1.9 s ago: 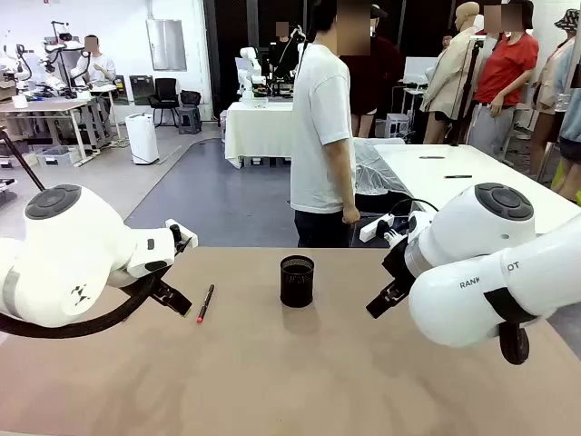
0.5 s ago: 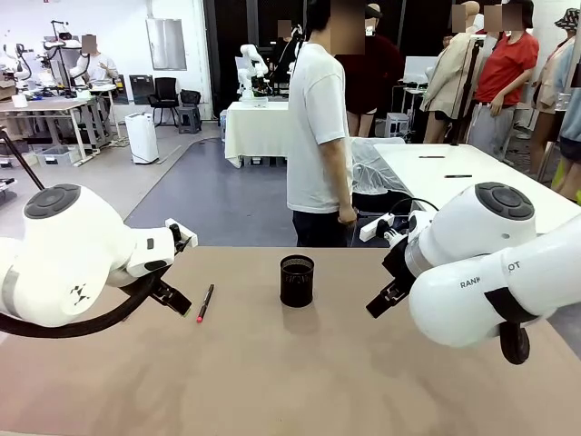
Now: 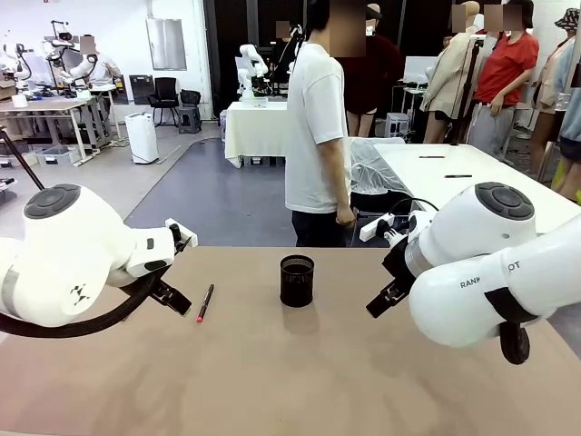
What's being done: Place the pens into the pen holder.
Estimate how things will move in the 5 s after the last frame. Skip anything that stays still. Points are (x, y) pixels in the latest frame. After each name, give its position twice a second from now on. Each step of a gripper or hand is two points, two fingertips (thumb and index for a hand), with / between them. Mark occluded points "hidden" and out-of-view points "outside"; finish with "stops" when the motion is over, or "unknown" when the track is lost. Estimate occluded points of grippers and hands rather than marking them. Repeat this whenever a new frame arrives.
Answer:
human hand on the left: (354, 221)/(350, 224) (353, 221)/(349, 224) (354, 221)/(350, 224) (354, 222)/(350, 226) (354, 222)/(349, 225) (353, 220)/(349, 224) (354, 220)/(349, 223) (354, 220)/(349, 223) (350, 220)/(345, 224) (338, 220)/(333, 223) (323, 218)/(318, 221)
human hand on the right: outside outside outside outside outside outside outside outside (373, 158)/(379, 157) (399, 150)/(407, 151) (417, 151)/(425, 153)
robot's left gripper: (185, 312)/(156, 293) (184, 319)/(158, 298) (180, 290)/(157, 274) (150, 228)/(133, 216) (115, 190)/(104, 180) (97, 171)/(85, 162) (101, 157)/(89, 147) stops
robot's right gripper: (402, 289)/(374, 311) (396, 291)/(367, 313) (378, 273)/(349, 291) (411, 222)/(385, 236) (474, 176)/(451, 185) (508, 144)/(489, 151) (509, 163)/(495, 172) (510, 163)/(495, 173) (511, 165)/(496, 175) (511, 164)/(496, 175) (483, 203)/(455, 210)

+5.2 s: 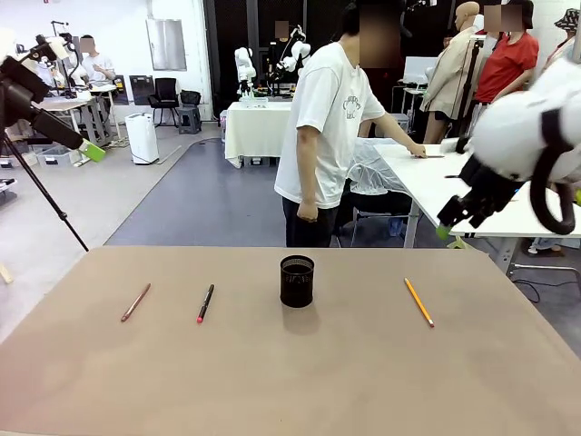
long yellow pencil: (418, 302) (418, 302) (418, 302) (418, 302) (418, 302) (418, 302) (419, 302) (419, 302) (396, 287) (346, 240) (319, 219)
copper-brown pen: (432, 157) (414, 141) (404, 146) (394, 151) (383, 167) (376, 181) (390, 169) (386, 152) hidden hidden hidden
black pen with red end: (458, 176) hidden hidden hidden hidden hidden (426, 155) (388, 151) (382, 149) hidden hidden
human hand on the left: (317, 217)/(312, 221) (352, 202)/(350, 207) (365, 183)/(364, 189) (379, 165)/(379, 172) (380, 169)/(380, 174) (377, 178)/(379, 184) (391, 168)/(391, 175) (389, 151)/(389, 157) (400, 156)/(399, 164) (414, 157)/(414, 162) (464, 188)/(469, 188)
human hand on the right: (418, 155)/(426, 157) (409, 142)/(418, 140) (401, 146)/(408, 146) (392, 150)/(399, 151) (421, 166)/(430, 167) (437, 171)/(445, 171) (415, 155)/(423, 154) (384, 149)/(390, 152) (378, 148)/(385, 151) (371, 147)/(375, 154) outside
robot's right gripper: (472, 225)/(442, 233) (456, 250)/(426, 259) (452, 252)/(422, 260) (445, 263)/(414, 269) (437, 274)/(406, 279) (434, 284)/(403, 288) (427, 289)/(410, 291) (416, 290)/(414, 290) (391, 274)/(388, 274) (341, 226)/(339, 226) (314, 204)/(314, 205)

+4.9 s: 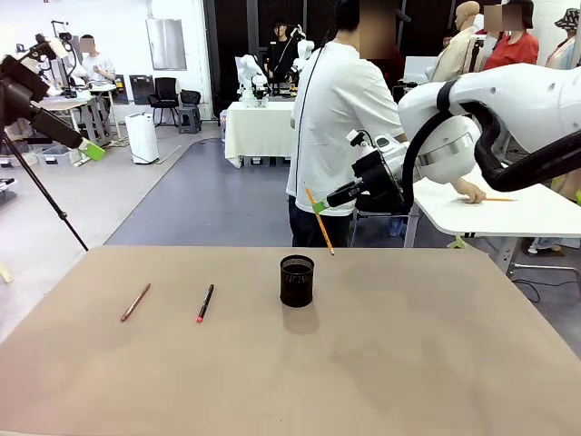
long yellow pencil: (320, 221) (318, 211) (311, 214) (304, 222) (297, 236) (290, 260) (289, 264) stops
copper-brown pen: hidden hidden hidden hidden (360, 144) (363, 143) (350, 149) (334, 158) (319, 166) (331, 173) (344, 180)
black pen with red end: hidden hidden hidden hidden (361, 144) (364, 141) (350, 148) (333, 156) (317, 164) (305, 196) (292, 228)
short yellow pencil: (497, 200) hidden hidden hidden (358, 143) (362, 142) (352, 147) (335, 157) (319, 167) (331, 173) (344, 179)
human hand on the left: (478, 199)/(484, 197) (408, 145)/(409, 151) (377, 149)/(378, 155) (365, 150)/(366, 157) (366, 150)/(367, 157) (370, 148)/(371, 155) (354, 152)/(355, 159) (336, 157)/(335, 164) (319, 163)/(315, 168) (306, 183)/(302, 191) (293, 203)/(289, 214)
human hand on the right: outside outside (352, 142)/(358, 145) (354, 141)/(360, 144) (357, 140)/(364, 143) (361, 141)/(366, 145) (347, 146)/(351, 151) (333, 155)/(333, 162) (320, 164)/(314, 173) (331, 174)/(324, 181) (342, 184)/(334, 188)
robot's right gripper: (316, 207)/(315, 207) (316, 201)/(316, 201) (313, 203)/(313, 204) (303, 214)/(303, 215) (298, 223)/(298, 224) (294, 231)/(296, 234) (299, 219)/(304, 226) (313, 203)/(316, 210) (355, 174)/(356, 184) (393, 159)/(403, 166) (416, 142)/(428, 149)

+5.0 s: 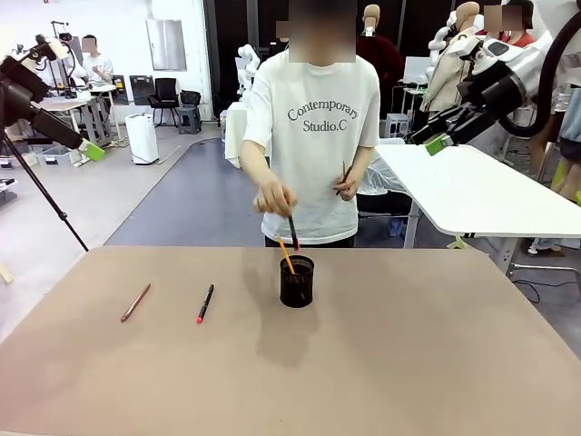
copper-brown pen: (344, 180) (340, 183) (318, 173) (299, 173) (290, 259) (292, 273) stops
black pen with red end: (292, 228) (292, 275) stops
short yellow pencil: (344, 179) (342, 182) (317, 166) (338, 184) (340, 187) (337, 185) (322, 188) (311, 217) (299, 246) (290, 270) (290, 270)
human hand on the left: (293, 203)/(289, 214) (290, 213)/(281, 225) (319, 163)/(315, 169) (292, 162)/(288, 167) (289, 236)/(286, 247) (293, 169)/(290, 181) (319, 176)/(314, 181) (312, 180)/(308, 185) (304, 184)/(301, 190) (296, 190)/(294, 196) (285, 206)/(282, 211)
human hand on the right: (342, 184)/(334, 188) (340, 185)/(330, 189) (320, 173)/(312, 178) (337, 178)/(329, 187) (340, 183)/(332, 190) (337, 183)/(330, 188) (326, 186)/(317, 190) (344, 200)/(342, 204) (363, 213)/(368, 218) (378, 223)/(389, 230) outside
robot's left gripper: (100, 156)/(88, 146) (100, 156)/(88, 146) (100, 156)/(88, 146) (100, 156)/(88, 146) (100, 156)/(88, 146) (100, 156)/(88, 146) (113, 169)/(99, 161) (126, 186)/(99, 180) (131, 206)/(107, 197) (129, 213)/(103, 205) (137, 254)/(103, 246)

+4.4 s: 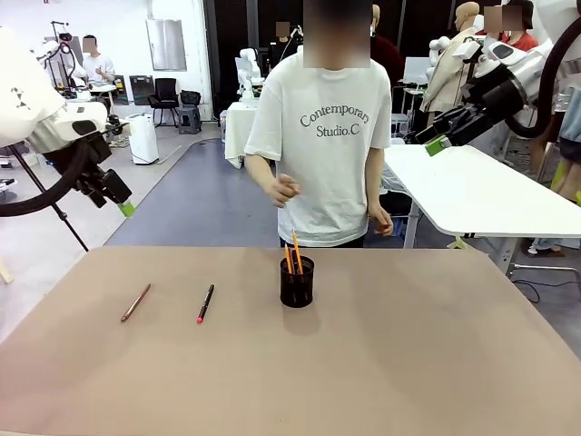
black pen with red end: (205, 303) (205, 303) (205, 303) (205, 303) (205, 303) (205, 303) (205, 303) (205, 303) (205, 303) (204, 304) (201, 290)
human hand on the left: (299, 187)/(296, 193) (287, 202)/(284, 208) (276, 218)/(273, 222) (269, 227)/(266, 231) outside outside outside outside outside outside outside
robot's left gripper: (129, 213)/(103, 204) (130, 244)/(97, 235) (179, 269)/(145, 264) (203, 270)/(170, 265) (201, 269)/(168, 265) (220, 283)/(187, 279) (223, 285)/(191, 281) (224, 287)/(193, 284) (219, 292)/(202, 290) (212, 292)/(208, 292) (210, 286)/(206, 285)

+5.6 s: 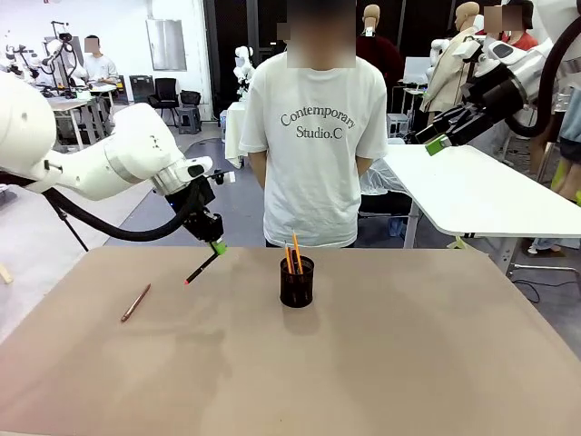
black pen with red end: (204, 265) (221, 241) (227, 237) (244, 229) (279, 210) (297, 216) (305, 221) (304, 232) (300, 254) (298, 275) (298, 275)
robot's left gripper: (222, 253)/(219, 253) (237, 225)/(236, 224) (239, 223)/(238, 222) (256, 213)/(256, 211) (285, 193)/(286, 191) (307, 206)/(307, 204) (309, 206)/(310, 203) (306, 221)/(306, 219) (305, 226)/(307, 219) (300, 227)/(305, 209) (297, 228)/(303, 206)

